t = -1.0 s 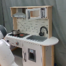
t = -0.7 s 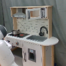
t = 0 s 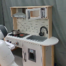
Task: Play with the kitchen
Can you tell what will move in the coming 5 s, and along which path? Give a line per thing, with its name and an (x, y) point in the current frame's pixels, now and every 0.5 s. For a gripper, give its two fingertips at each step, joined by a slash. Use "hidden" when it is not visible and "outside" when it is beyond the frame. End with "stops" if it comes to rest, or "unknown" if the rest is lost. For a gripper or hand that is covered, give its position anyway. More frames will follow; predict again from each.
white robot gripper: (10, 42)/(11, 42) (12, 42)/(13, 42) (13, 42)/(14, 42) (14, 42)/(15, 43) (15, 42)/(17, 43) (15, 43)/(18, 43) (16, 43)/(18, 44) (16, 42)/(19, 44) (16, 42)/(19, 44) (16, 42)/(19, 45) (16, 42)/(19, 45)

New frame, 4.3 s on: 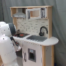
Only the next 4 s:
white robot gripper: (16, 42)/(19, 45) (16, 42)/(19, 45) (17, 42)/(18, 45) (17, 42)/(18, 45) (17, 42)/(18, 45) (16, 41)/(17, 46) (14, 39)/(17, 46) (12, 39)/(15, 45) (10, 38)/(14, 44)

